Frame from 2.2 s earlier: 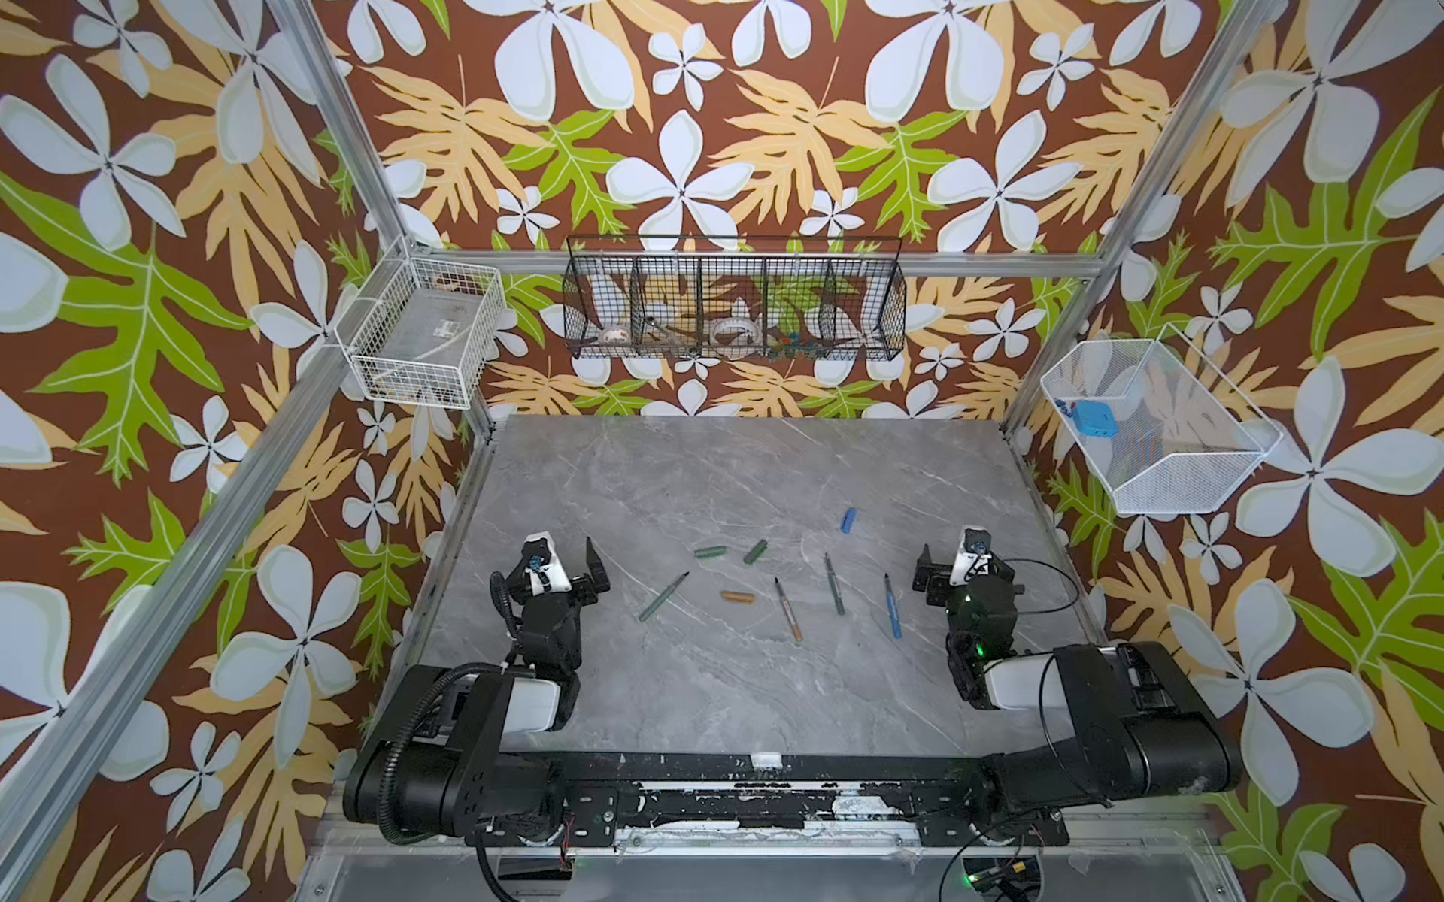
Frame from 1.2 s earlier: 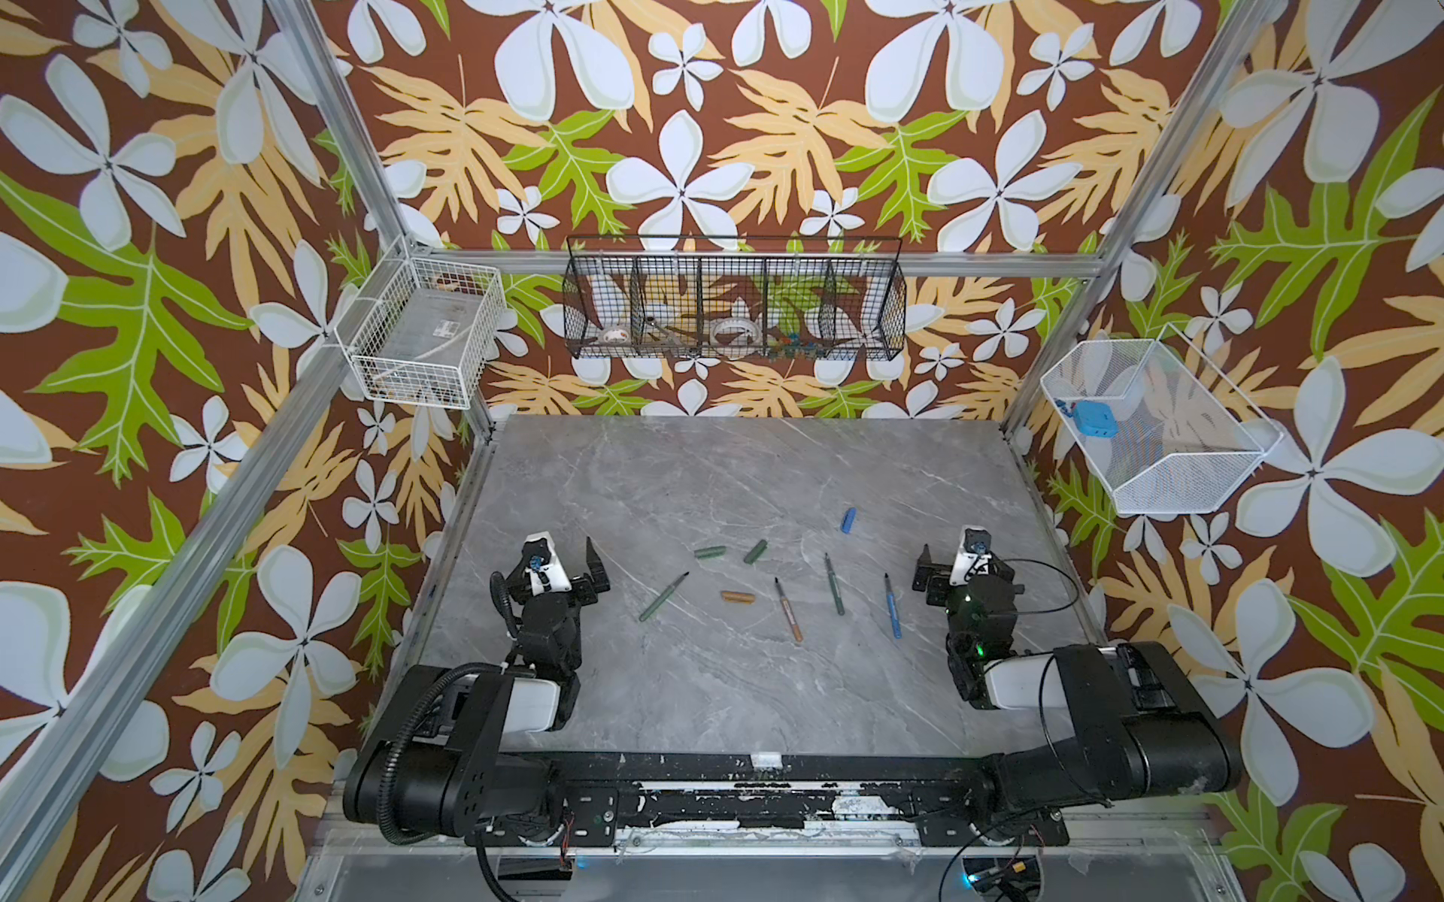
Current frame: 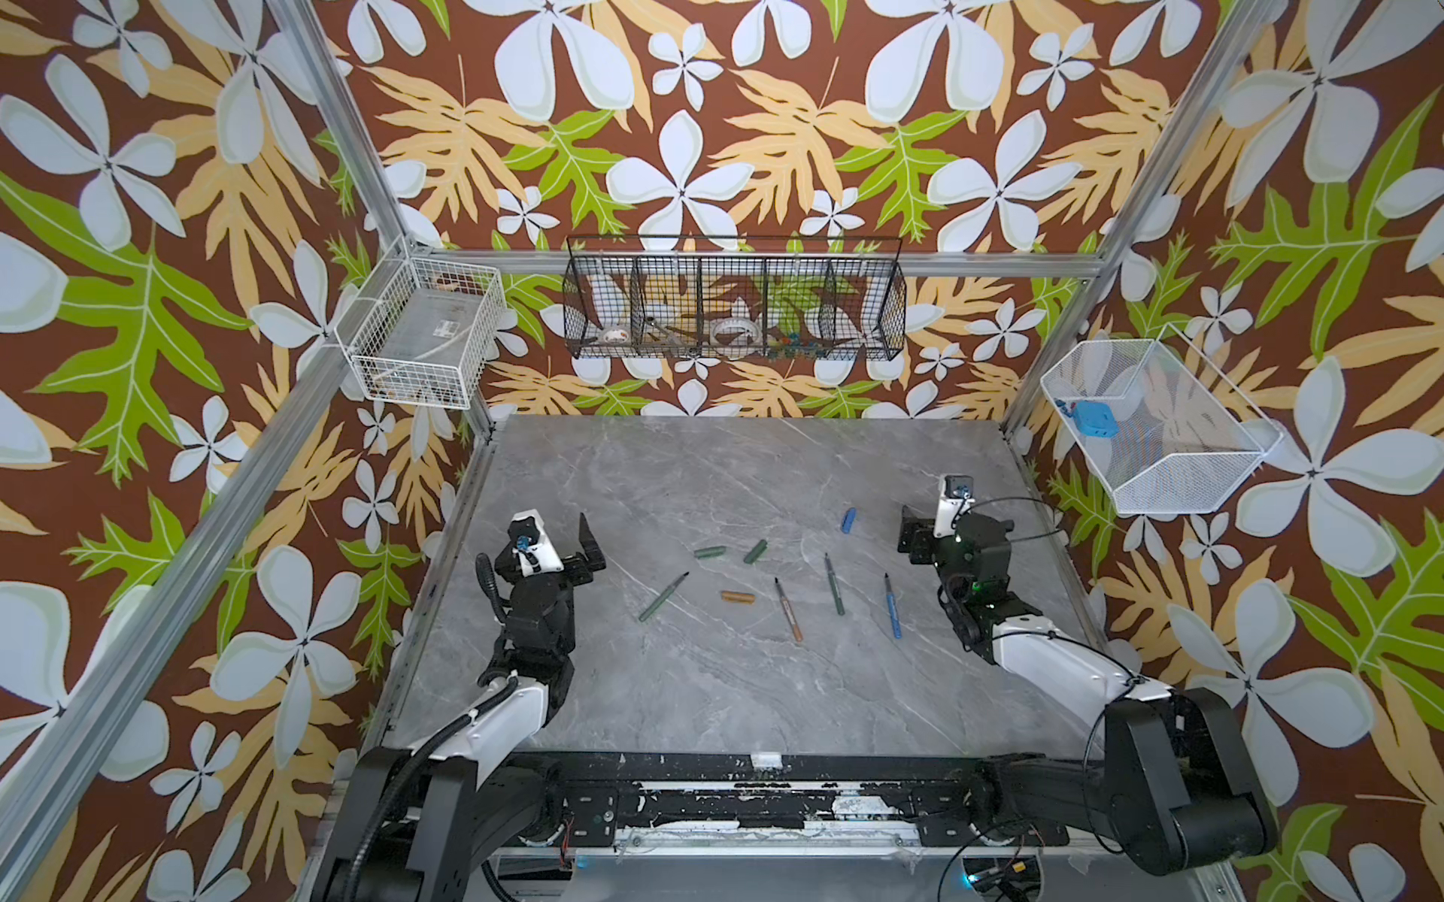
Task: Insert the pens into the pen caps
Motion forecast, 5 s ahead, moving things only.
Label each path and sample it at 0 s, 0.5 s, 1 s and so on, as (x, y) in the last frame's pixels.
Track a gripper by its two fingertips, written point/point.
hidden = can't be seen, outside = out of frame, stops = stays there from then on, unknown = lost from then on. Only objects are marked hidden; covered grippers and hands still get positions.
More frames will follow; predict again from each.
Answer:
orange pen: (787, 609) (787, 609) (787, 609) (787, 609) (787, 609) (787, 609) (793, 607) (797, 599) (786, 586) (772, 573) (756, 566)
robot's left gripper: (520, 532)/(581, 517) (577, 531)/(634, 523) (608, 548)/(661, 554) (614, 547)/(667, 555) (614, 549)/(666, 556) (608, 552)/(661, 558) (608, 549)/(660, 553) (612, 554)/(663, 557) (644, 552)/(687, 563) (690, 564)/(717, 586) (723, 588)/(730, 596)
robot's right gripper: (907, 509)/(956, 509) (823, 527)/(859, 517) (787, 562)/(818, 546) (776, 592)/(800, 579) (774, 601)/(793, 590) (777, 603)/(793, 595) (780, 596)/(788, 592) (784, 590)/(784, 589) (780, 564)/(781, 563) (769, 559)/(769, 558) (755, 550)/(755, 550)

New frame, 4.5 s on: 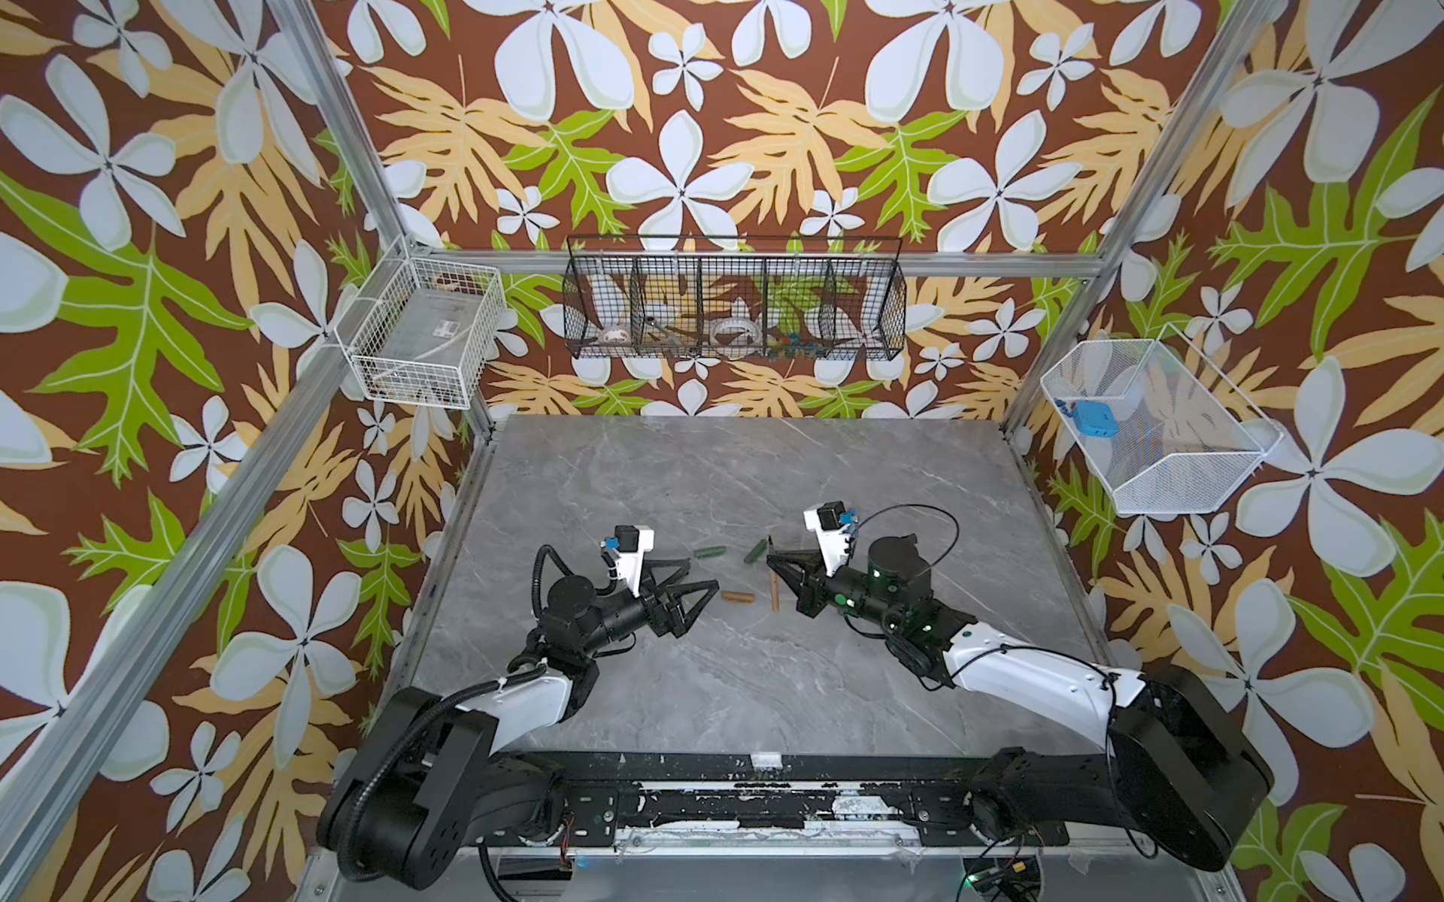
orange pen: (772, 573) (756, 566) (742, 561) (728, 565) (719, 568) (715, 568) (711, 565) (695, 561) (685, 561) stops
robot's left gripper: (690, 564)/(717, 586) (723, 588)/(730, 596) (705, 561)/(731, 581) (720, 573)/(735, 592) (724, 578)/(734, 591) (728, 582)/(731, 587) (727, 579)/(730, 582) (705, 568)/(710, 571) (690, 566)/(695, 568) stops
robot's right gripper: (769, 559)/(769, 558) (754, 550)/(755, 550) (739, 540)/(740, 539) (729, 555)/(730, 554) (716, 556)/(717, 555) (713, 557)/(713, 556) (716, 557)/(722, 548) (751, 518)/(771, 509) (737, 574)/(756, 563) (724, 595)/(743, 582) (711, 596)/(729, 582)

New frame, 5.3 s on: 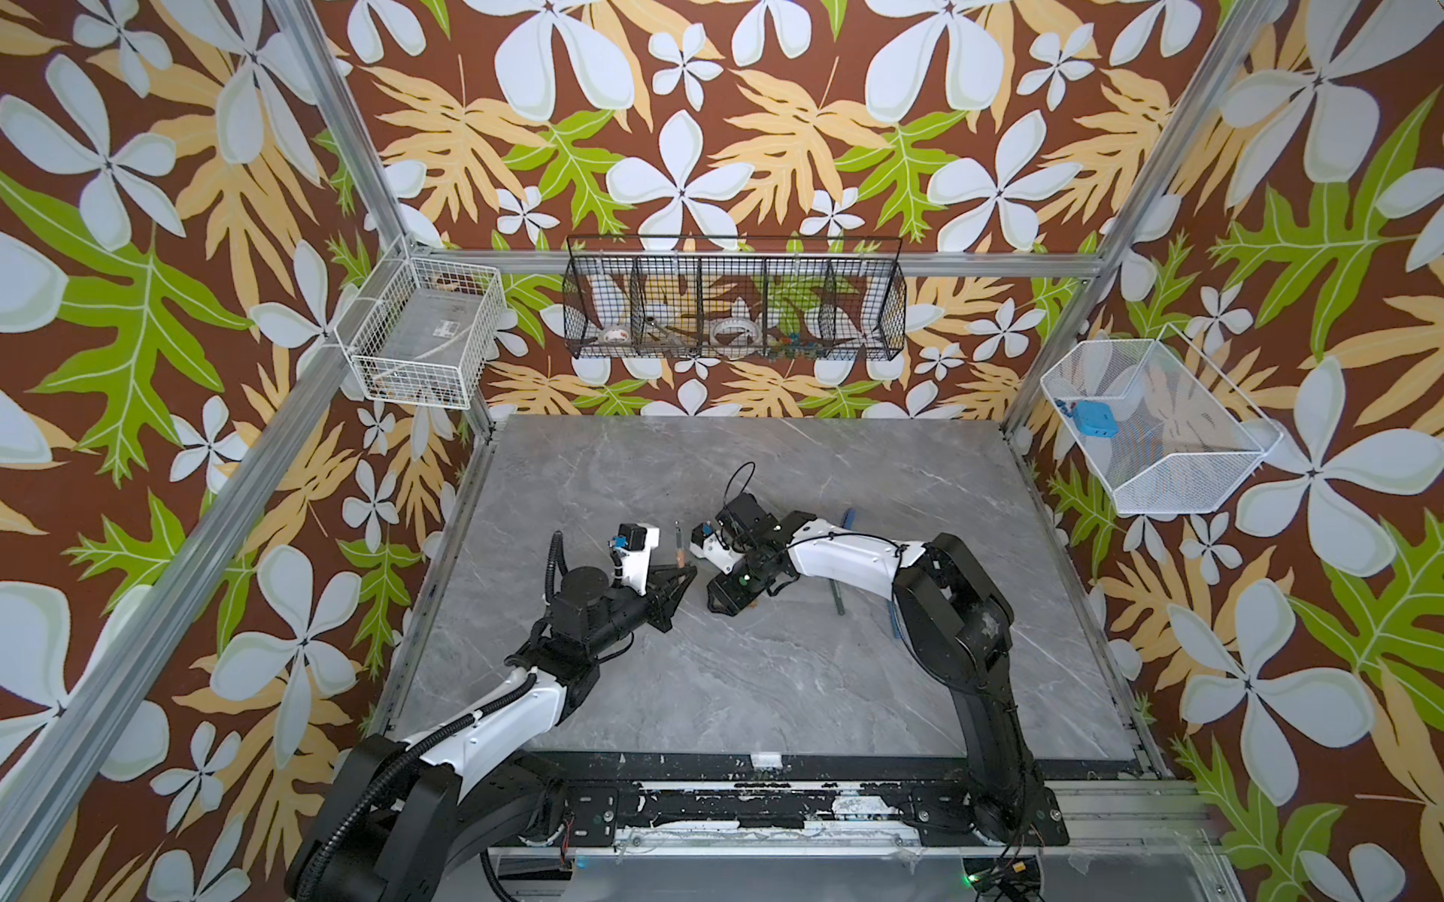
robot's right gripper: (712, 610)/(728, 595) (715, 642)/(728, 625) (723, 656)/(737, 637) (729, 662)/(745, 644) (727, 667)/(745, 653) (745, 656)/(767, 643) (741, 627)/(764, 615) (735, 633)/(758, 620) (743, 639)/(765, 628) (743, 642)/(757, 635) (750, 637)/(755, 634)

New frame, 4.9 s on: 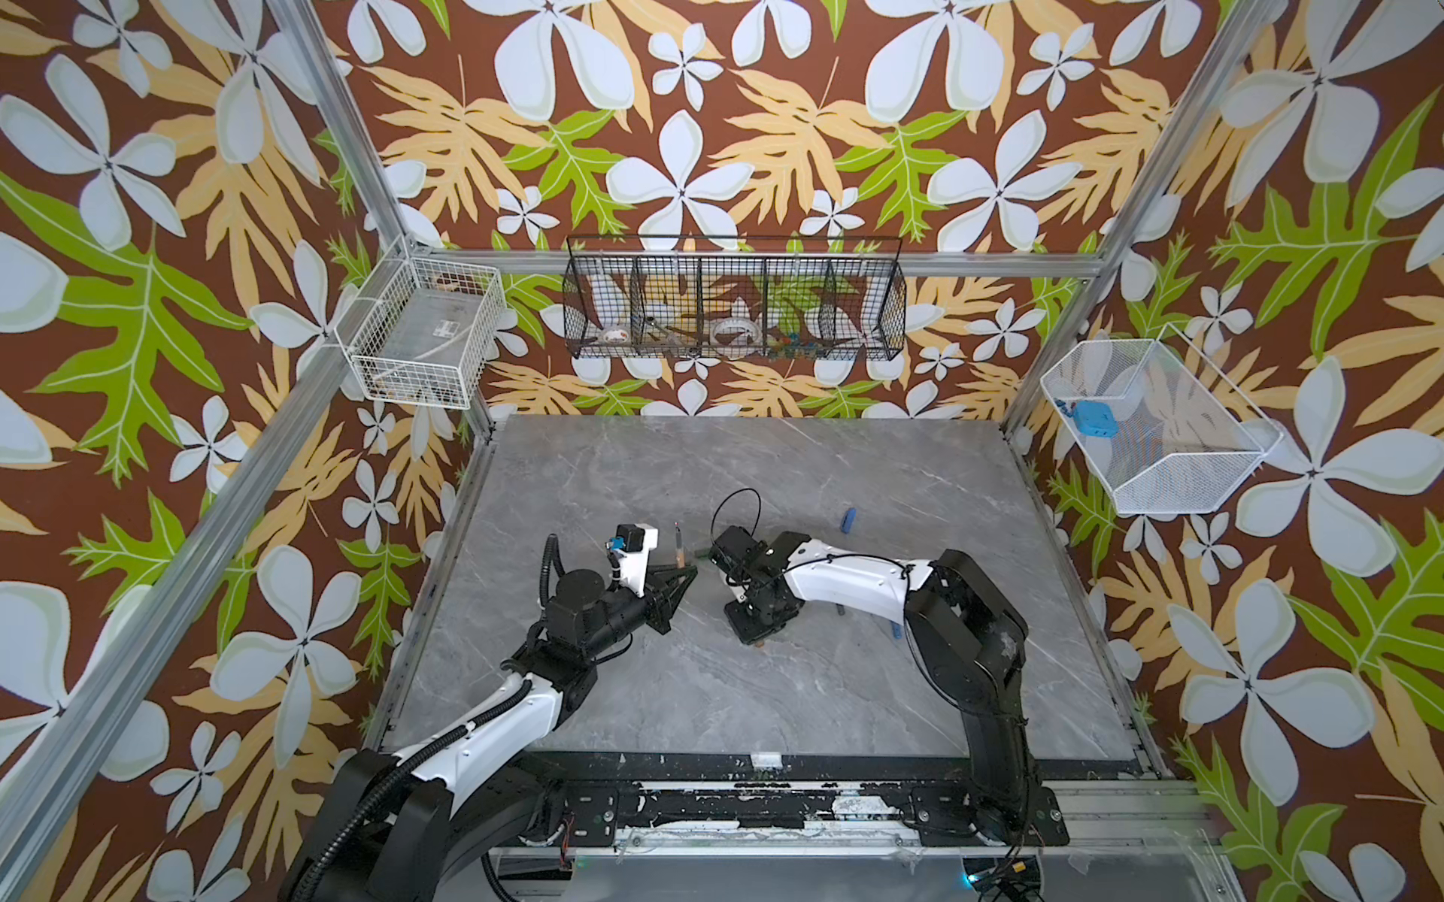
orange pen: (679, 561) (699, 568) (722, 580) stops
orange pen cap: (751, 631) hidden (776, 543) (749, 527) (729, 521) (723, 529) (723, 533) (721, 534) (723, 536) (723, 543) (717, 550)
robot's left gripper: (691, 568)/(696, 571) (709, 573)/(714, 577) (728, 589)/(733, 593) stops
robot's right gripper: (750, 640)/(756, 637) (754, 600)/(758, 599) (772, 550)/(774, 549) (758, 526)/(759, 525) (722, 529)/(723, 527) (720, 532)/(721, 531) (722, 539)/(723, 538) (722, 542)/(723, 541) (720, 542)/(721, 541) (719, 546)/(720, 545) (714, 560)/(722, 550)

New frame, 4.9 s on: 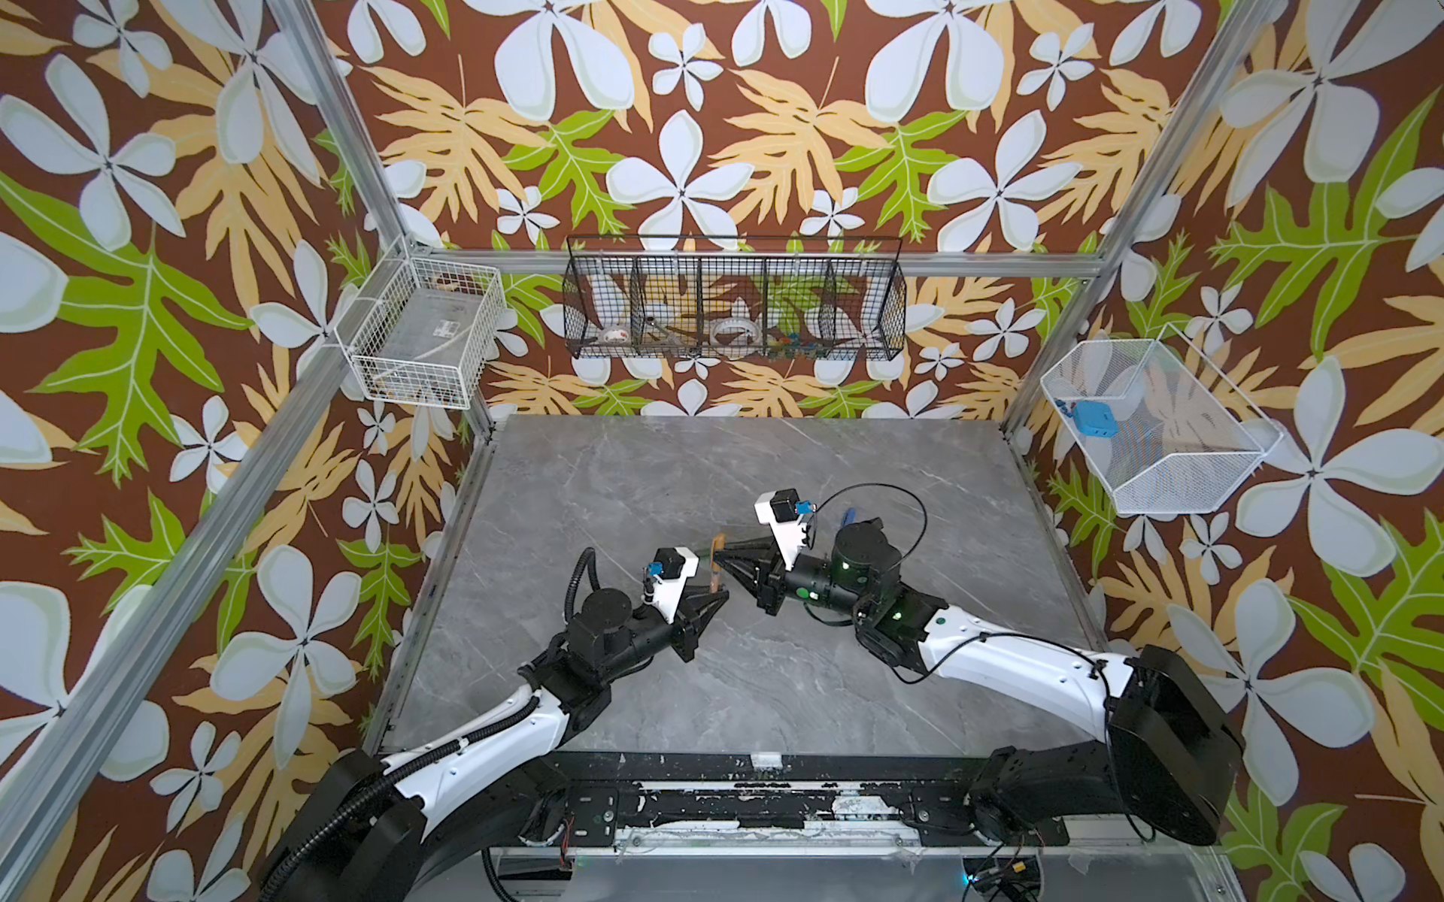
orange pen: (713, 584) (713, 581) (713, 580) (712, 583) (711, 578) (715, 559) stops
robot's left gripper: (721, 589)/(726, 594) (721, 587)/(726, 591) (721, 587)/(726, 591) (721, 587)/(726, 592) (716, 581)/(721, 586) (723, 555)/(728, 560) (722, 555)/(727, 560) (735, 552)/(740, 557) (729, 561)/(734, 566) stops
robot's right gripper: (715, 555)/(719, 550) (714, 543)/(729, 524) (703, 544)/(714, 529) (704, 549)/(705, 547) (700, 548)/(700, 547) (709, 534)/(710, 532) (714, 538)/(715, 536) (731, 525)/(732, 523) (749, 538)/(760, 518) (718, 558)/(727, 537) (712, 544)/(715, 537)

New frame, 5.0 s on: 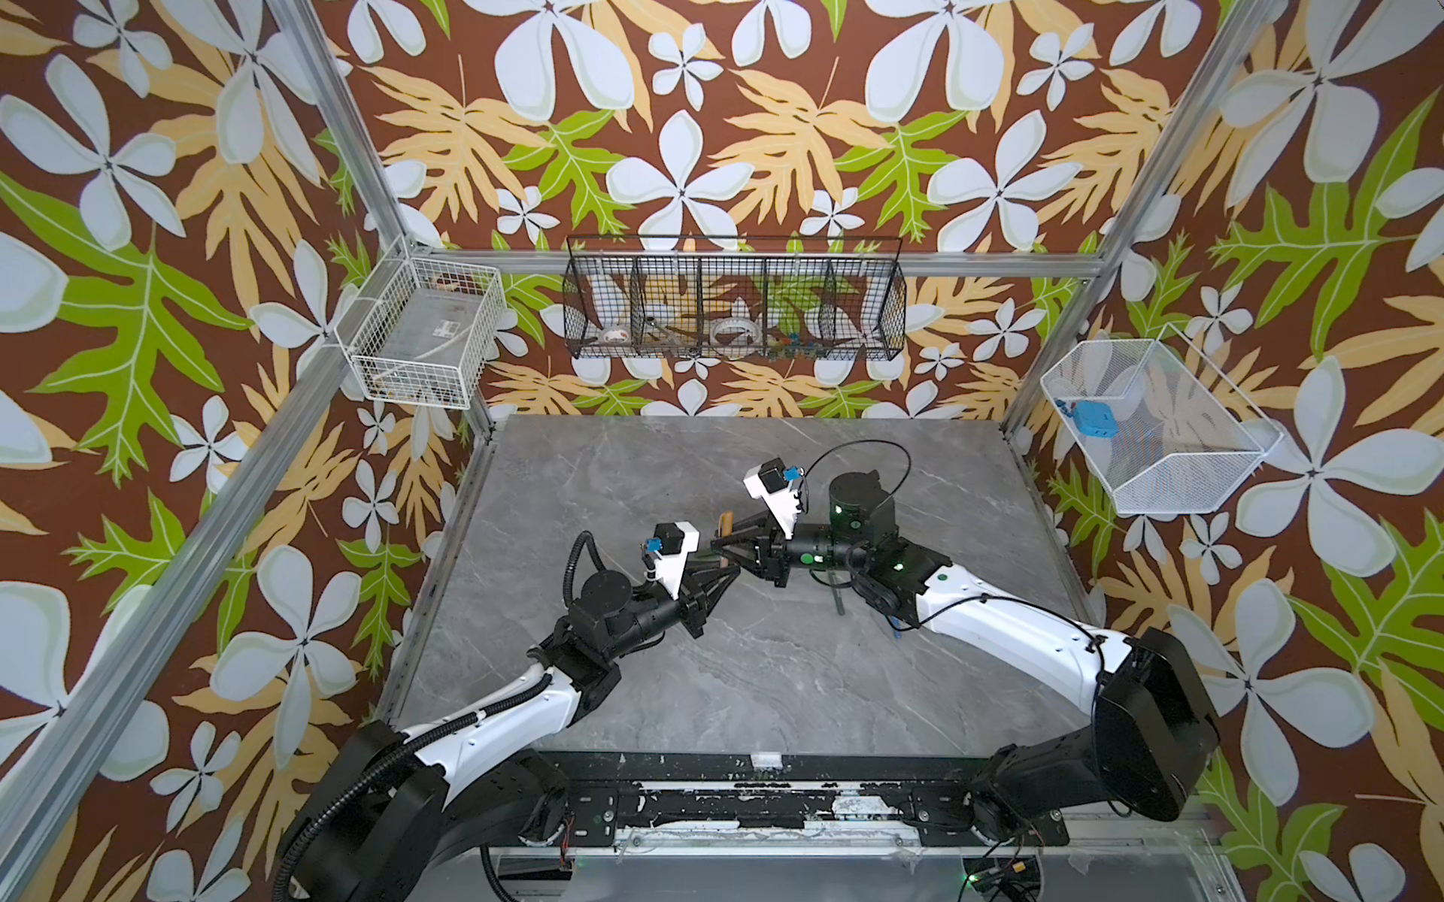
orange pen: (722, 557) (782, 550) (841, 542) (893, 536) (912, 535) (922, 537) (922, 539) (923, 539) (923, 539) hidden hidden
orange pen cap: (724, 530) hidden hidden hidden hidden (916, 520) (915, 521) (914, 521) hidden hidden hidden
robot's left gripper: (734, 564)/(738, 569) (714, 555)/(739, 575) (688, 554)/(727, 575) (688, 557)/(729, 579) (690, 559)/(731, 582) (689, 558)/(730, 581) (689, 557)/(730, 580) (677, 553)/(720, 573) (633, 552)/(688, 564) (641, 549)/(696, 561) (652, 552)/(705, 566)
robot's right gripper: (712, 545)/(716, 537) (717, 529)/(718, 527) (802, 500)/(804, 500) (898, 516)/(900, 516) (921, 520)/(923, 520) (916, 525)/(918, 525) (910, 513)/(926, 513) (889, 508)/(907, 507) (889, 542)/(910, 542) (895, 575)/(917, 576) (883, 597)/(904, 597)

